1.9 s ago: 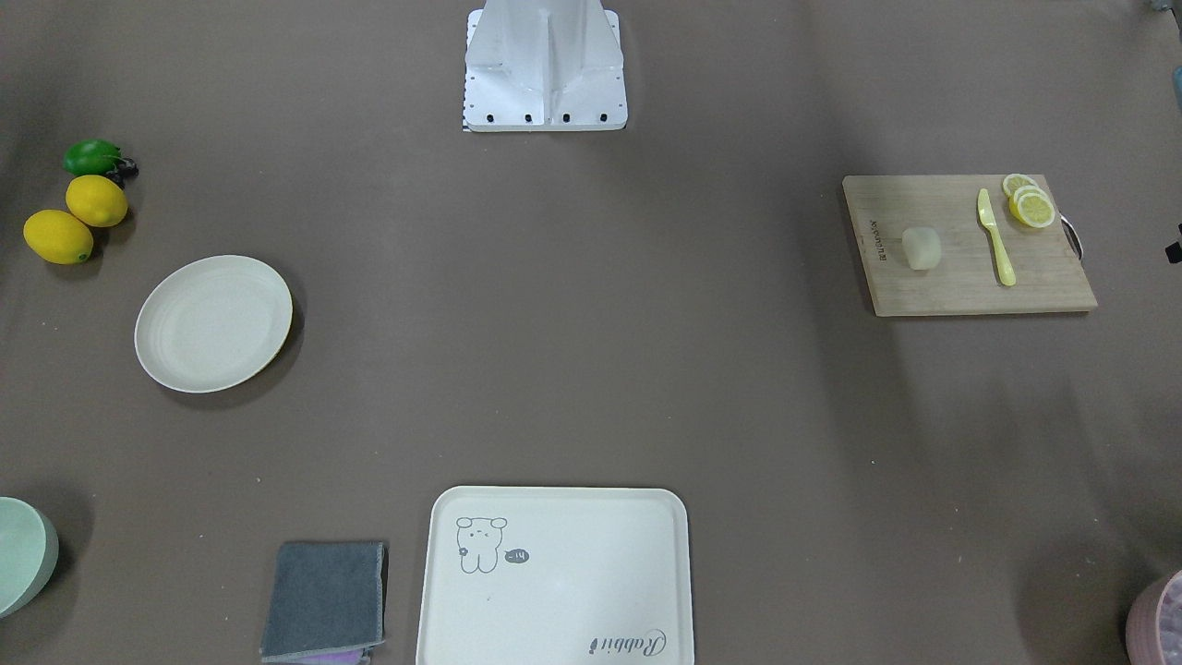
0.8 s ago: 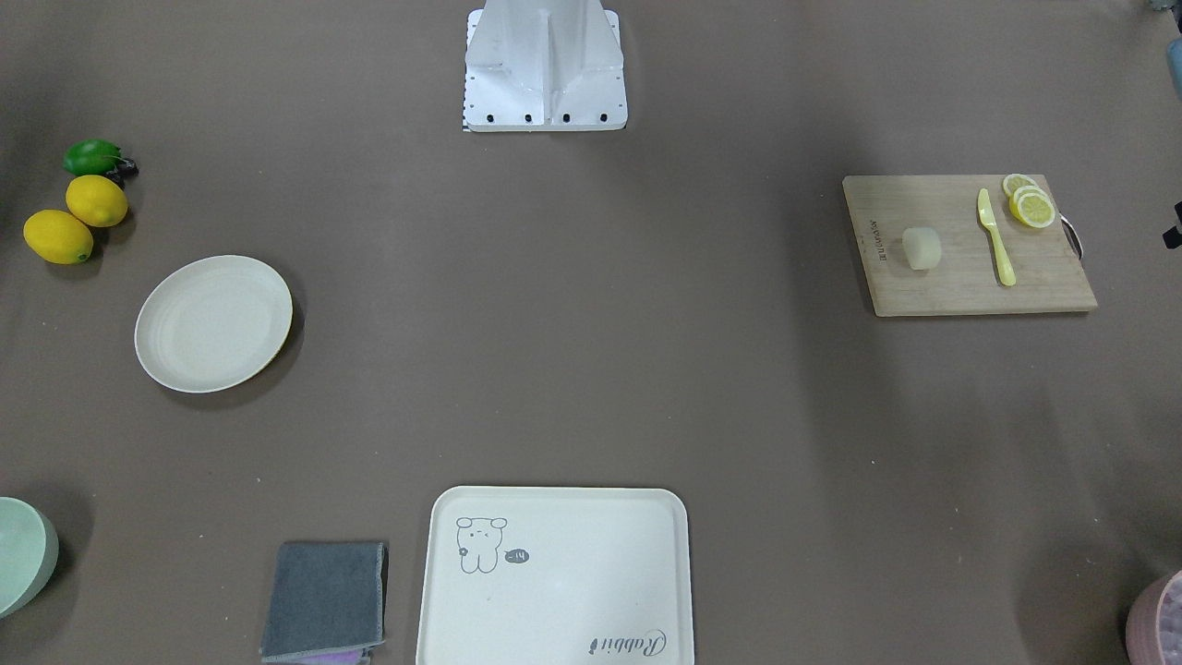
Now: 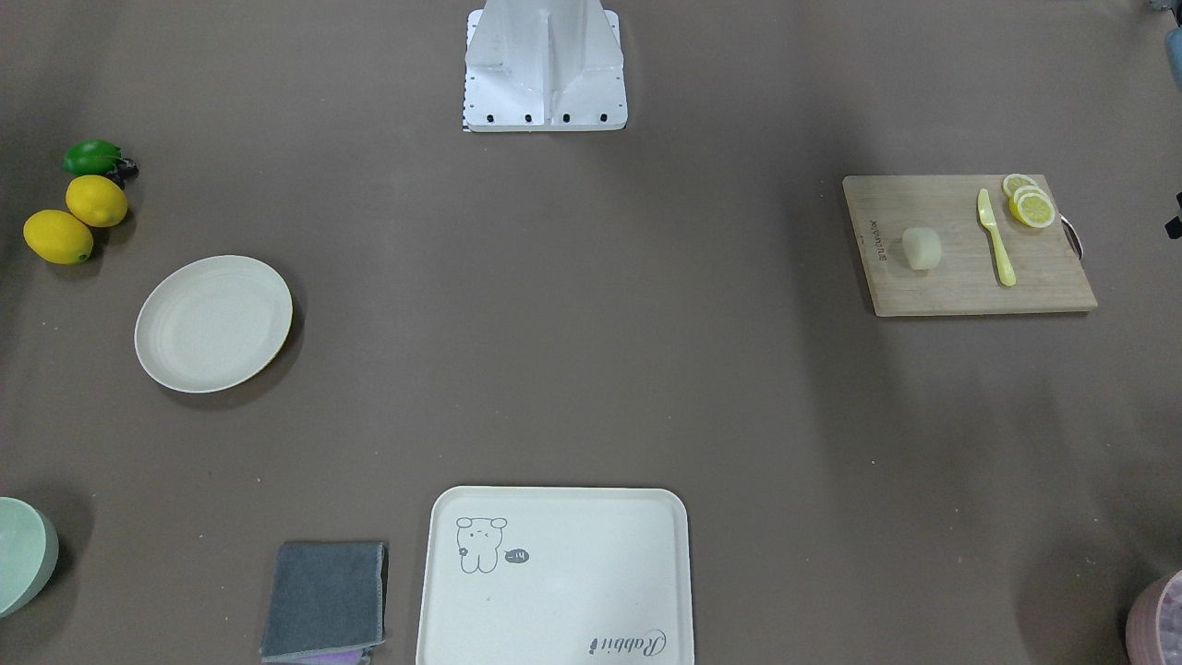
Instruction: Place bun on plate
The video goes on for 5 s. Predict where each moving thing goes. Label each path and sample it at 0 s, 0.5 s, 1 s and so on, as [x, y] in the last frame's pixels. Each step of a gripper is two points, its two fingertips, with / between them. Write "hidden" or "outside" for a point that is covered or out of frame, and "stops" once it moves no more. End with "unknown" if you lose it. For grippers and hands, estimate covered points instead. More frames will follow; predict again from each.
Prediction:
round cream plate: [214, 323] [214, 323] [214, 323] [214, 323] [214, 323] [216, 323] [221, 322] [225, 322] [298, 307] [409, 284] [520, 261]
robot's left gripper: outside/[1170, 233] outside/[1170, 231] outside/[1168, 234] outside/[1167, 235] outside/[1166, 236] outside/[1165, 237] outside/[1165, 238] outside/[1167, 243] outside/[1152, 260] [1078, 280]/[1023, 284] [977, 259]/[927, 269]
robot's right gripper: outside outside outside [65, 284]/outside [125, 294]/[64, 314] [159, 309]/[105, 326] [171, 316]/[126, 329] [163, 322]/[139, 329] [204, 327]/[202, 328] [366, 284]/[363, 284] [457, 260]/[455, 260]

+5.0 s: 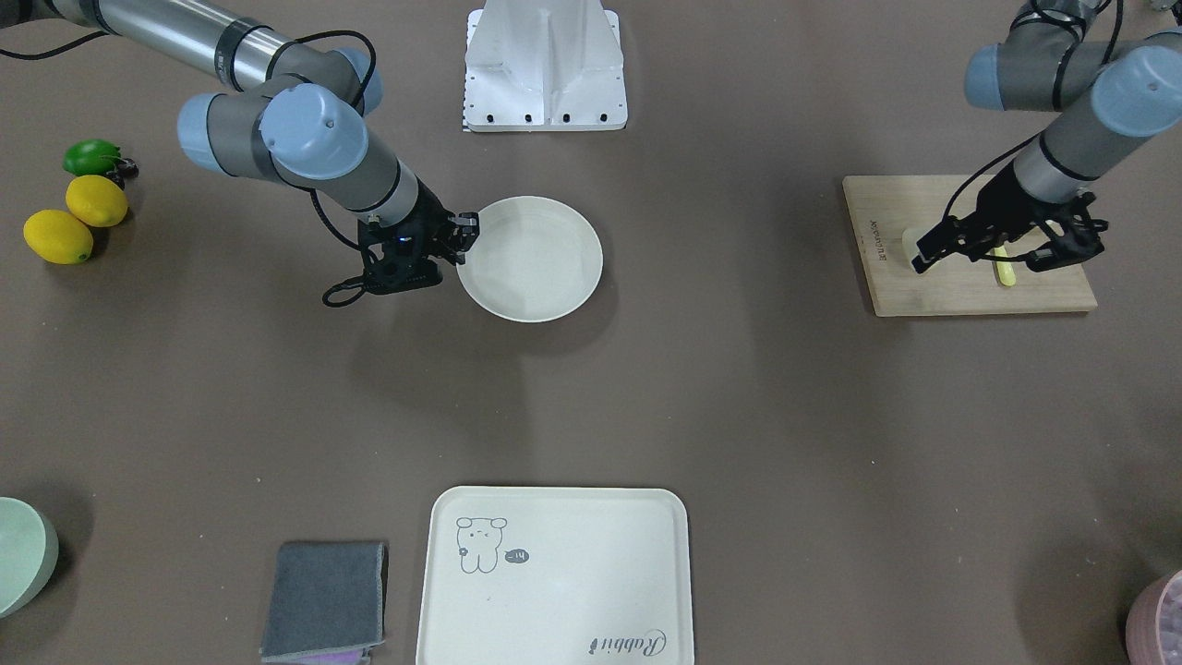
pale steamed bun: [922, 248] [922, 248] [922, 248] [922, 248] [898, 252] [814, 258] [701, 264] [588, 270] [546, 270] stops
robot's left gripper: [970, 258]/[919, 268] [952, 246]/[901, 257] [940, 247]/[899, 256] [928, 251]/[905, 256] [910, 250]/[894, 253] [805, 278]/[788, 280] [632, 269]/[611, 272] [562, 275]/[542, 279] [562, 269]/[527, 274] [602, 283]/[546, 292] [820, 303]/[748, 303]
robot's right gripper: [461, 259]/[458, 260] [478, 259]/[476, 260] [488, 265]/[477, 267] [514, 266]/[457, 274] [497, 276]/[436, 284] [396, 307]/[333, 311] [280, 328]/[216, 337] [247, 325]/[183, 335] [245, 324]/[181, 334] [222, 331]/[157, 340] [79, 344]/[5, 357]

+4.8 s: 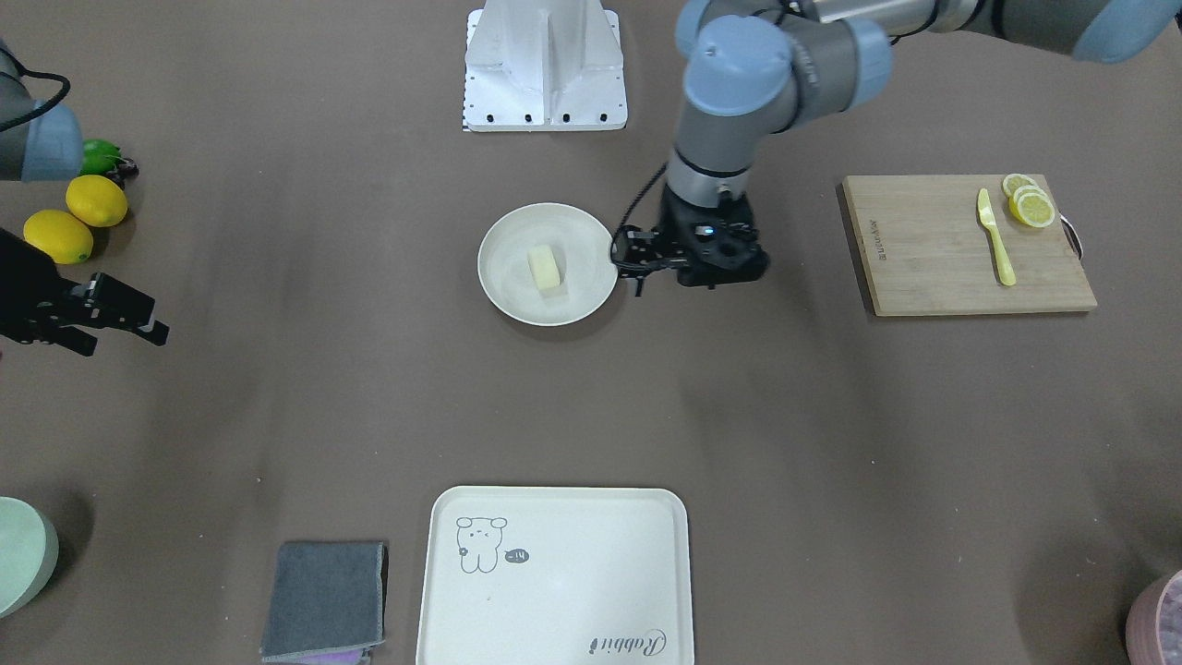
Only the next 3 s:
robot's left gripper: [697, 285]/[631, 292] [1016, 316]/[937, 307] outside/[1180, 264] outside stops
robot's right gripper: [164, 338]/[96, 348] outside outside outside outside outside outside

